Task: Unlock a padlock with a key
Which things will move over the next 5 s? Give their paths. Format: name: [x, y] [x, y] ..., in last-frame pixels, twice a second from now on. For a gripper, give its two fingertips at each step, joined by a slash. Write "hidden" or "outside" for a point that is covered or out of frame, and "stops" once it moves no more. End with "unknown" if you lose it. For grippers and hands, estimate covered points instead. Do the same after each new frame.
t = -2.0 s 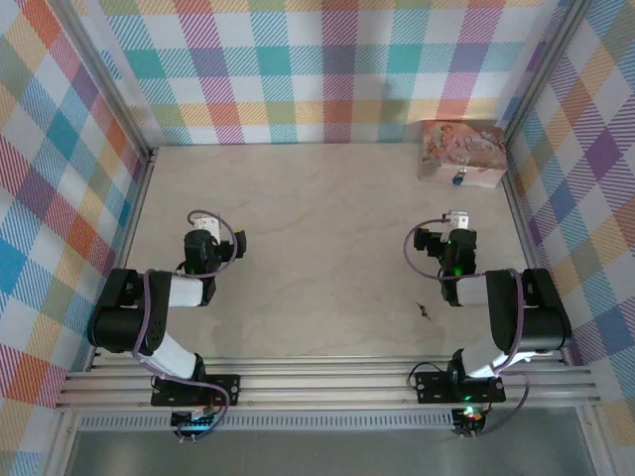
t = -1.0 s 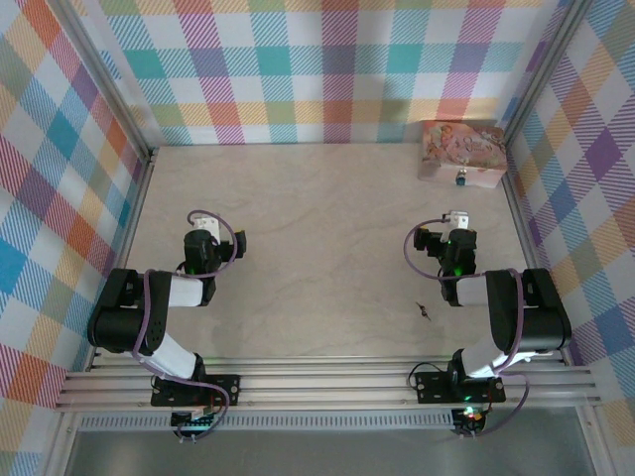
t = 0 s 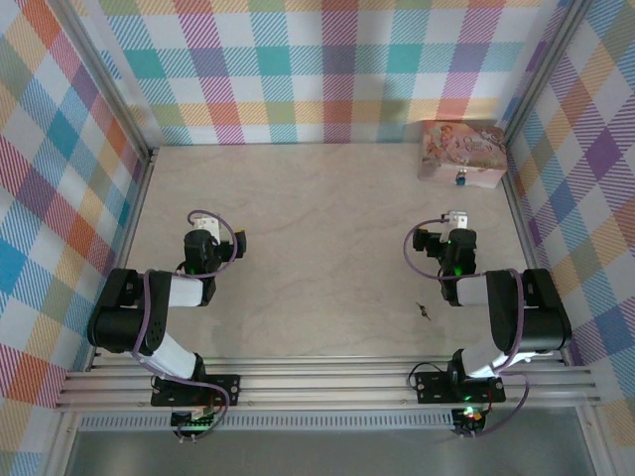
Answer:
pink illustrated box: [462, 154] [462, 154] [463, 154] [464, 154] [435, 166] [399, 182] [343, 207] [340, 207] [330, 206] [293, 212] [268, 213]
small blue padlock: [460, 179] hidden hidden hidden hidden [395, 209] [342, 238] [337, 238] [327, 236] [293, 242] [277, 242]
robot's left gripper: [203, 230]/[236, 230] [194, 211]/[228, 207] [207, 210]/[239, 201] [216, 216]/[247, 206] [217, 226]/[247, 214] [216, 235]/[245, 223] [229, 247]/[256, 235] [251, 226]/[275, 217] [282, 218]/[301, 210] [251, 229]/[270, 222] [229, 242]/[248, 234]
robot's right gripper: [427, 226]/[461, 228] [432, 162]/[467, 171] [398, 140]/[432, 143] [406, 144]/[437, 149] [394, 161]/[422, 159] [321, 200]/[350, 193] [311, 179]/[343, 176] [363, 207]/[392, 215] [356, 213]/[379, 221] [317, 216]/[339, 220] [293, 212]/[313, 214]

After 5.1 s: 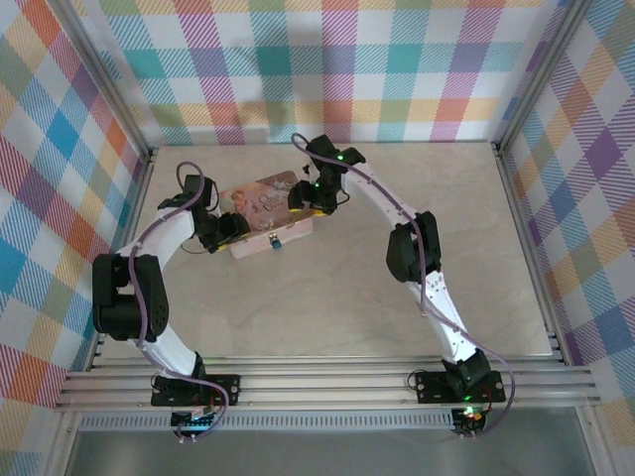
pink illustrated box: [264, 213] [263, 204] [263, 195] stops
small blue padlock: [275, 242] [276, 231] [278, 220] [278, 218] hidden hidden hidden [277, 218] hidden hidden hidden
small metal keys on a ring: [423, 310] [423, 310] [423, 310] [423, 310] [423, 310] [422, 310] [419, 307] hidden hidden hidden [315, 233]
robot's left gripper: [229, 240]/[247, 233] [233, 221]/[251, 212] [228, 219]/[250, 211] [263, 256]/[286, 252] [277, 260]/[300, 257] [276, 260]/[299, 258] [271, 260]/[295, 257] [236, 238]/[257, 226] [274, 245]/[283, 231] [298, 245]/[303, 232] [309, 238]/[313, 223]
robot's right gripper: [292, 209]/[311, 211] [291, 182]/[311, 185] [321, 166]/[349, 170] [392, 273]/[416, 280] [419, 305]/[432, 311] [420, 308]/[429, 312] [419, 303]/[419, 303] [381, 255]/[381, 255] [334, 230]/[334, 230] [318, 228]/[318, 228] [316, 230]/[316, 230]

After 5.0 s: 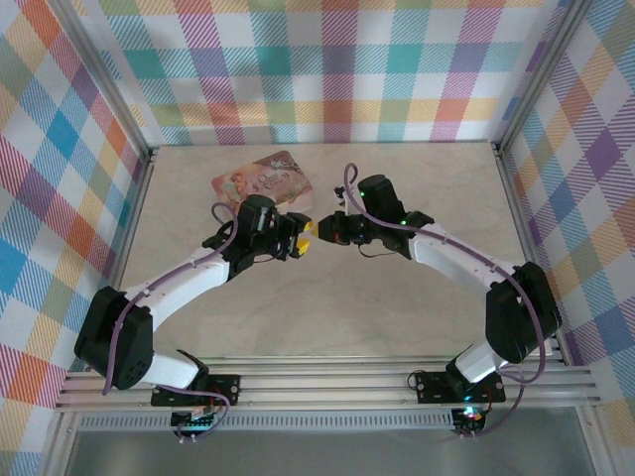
small metal keys on a ring: [315, 233] [312, 232] [312, 232] [313, 224] [316, 215] [319, 206] [320, 215] [320, 225] [320, 233] [319, 237] [317, 238]
robot's left gripper: [309, 238]/[313, 223] [312, 232]/[315, 220] [313, 226]/[313, 226] [311, 207]/[311, 207] [316, 192]/[316, 192] [324, 193]/[324, 193] [328, 196]/[328, 196] [330, 198]/[331, 199] [313, 187]/[320, 189] [312, 210]/[317, 213] [316, 222]/[320, 226]
robot's right gripper: [316, 230]/[316, 230] [313, 231]/[313, 231] [313, 233]/[313, 233] [326, 227]/[337, 227] [330, 224]/[337, 223] [321, 219]/[329, 211] [313, 213]/[318, 207] [319, 211]/[319, 211] [320, 223]/[320, 222] [319, 228]/[319, 227] [316, 228]/[316, 228]

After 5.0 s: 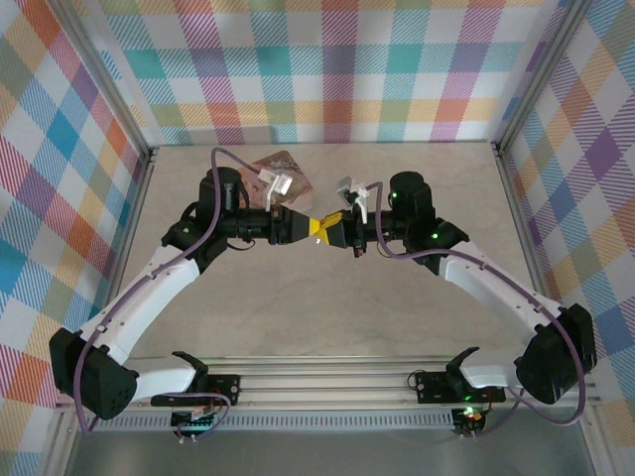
small metal keys on a ring: [317, 238] [319, 238] [318, 234] [319, 231] [323, 230] [323, 228] [323, 227] [327, 224] [339, 216] [333, 215] [328, 214]
robot's left gripper: [316, 222]/[320, 226] [319, 224]/[319, 224] [319, 223]/[319, 223] [315, 228]/[315, 228] [320, 227]/[320, 227] [321, 225]/[321, 225] [321, 226]/[321, 226] [310, 214]/[316, 215] [301, 219]/[309, 221] [322, 200]/[325, 203] [325, 201]/[327, 204]
robot's right gripper: [316, 228]/[316, 228] [316, 231]/[317, 230] [317, 232]/[320, 226] [339, 218]/[347, 208] [328, 215]/[331, 212] [326, 215]/[328, 213] [323, 215]/[324, 215] [333, 201]/[333, 201] [341, 202]/[341, 202] [331, 201]/[331, 200] [329, 197]/[329, 197]

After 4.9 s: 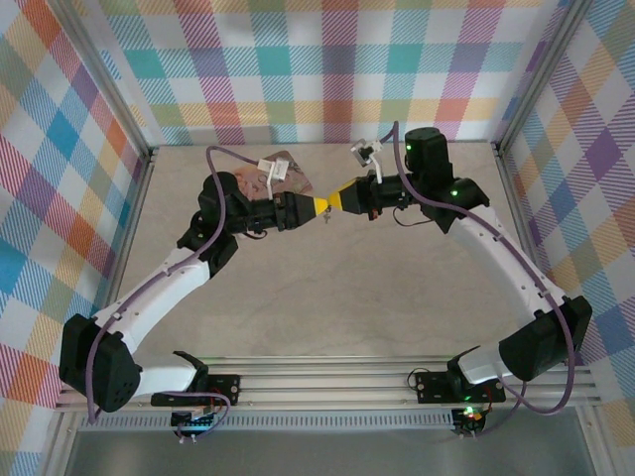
pink illustrated box: [263, 193] [263, 193] [263, 193] [263, 193] [263, 193] [263, 193] [274, 199] [295, 207] [327, 206] [327, 206] [326, 212]
small blue padlock: hidden hidden hidden hidden [278, 218] [278, 218] [274, 227] [286, 235] [327, 236] [324, 236] [326, 242]
small metal keys on a ring: [327, 213] [329, 216] [331, 218] [326, 219] hidden [219, 235] [222, 241] [233, 257] [240, 261] [248, 251] [265, 257]
robot's left gripper: [324, 201]/[327, 204] [328, 206]/[330, 209] [330, 210]/[330, 210] [323, 216]/[323, 216] [240, 207]/[241, 207] [212, 227]/[212, 227] [214, 226]/[214, 226] [228, 250]/[228, 250] [236, 252]/[236, 252] [244, 246]/[244, 246] [266, 250]/[266, 250]
robot's right gripper: [330, 197]/[330, 197] [329, 197]/[329, 197] [330, 197]/[331, 197] [329, 196]/[337, 189] [322, 174]/[338, 174] [300, 170]/[317, 171] [301, 191]/[317, 190] [329, 218]/[346, 216] [365, 208]/[381, 207] [316, 197]/[332, 192] [302, 218]/[316, 213]

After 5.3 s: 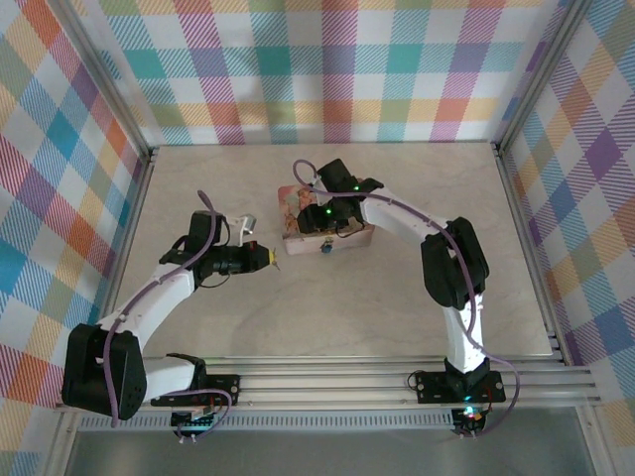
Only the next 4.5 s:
small metal keys on a ring: [276, 261] [287, 267] [299, 261] [302, 251] [303, 240] [301, 237] [303, 236] [303, 239] [294, 257] [289, 272]
robot's left gripper: [273, 256]/[273, 256] [286, 261]/[286, 261] [299, 253]/[299, 253] [299, 252]/[301, 255] [295, 236]/[300, 238] [299, 227]/[301, 228] [302, 229]/[303, 230] [302, 232]/[302, 232] [294, 250]/[294, 250] [285, 271]/[285, 271]
robot's right gripper: [303, 226]/[318, 223] [322, 238]/[337, 239] [300, 241]/[307, 242] [299, 241]/[300, 241] [305, 228]/[305, 227] [302, 222]/[302, 222] [303, 216]/[303, 216] [302, 219]/[304, 218] [317, 227]/[329, 228] [327, 260]/[343, 260]

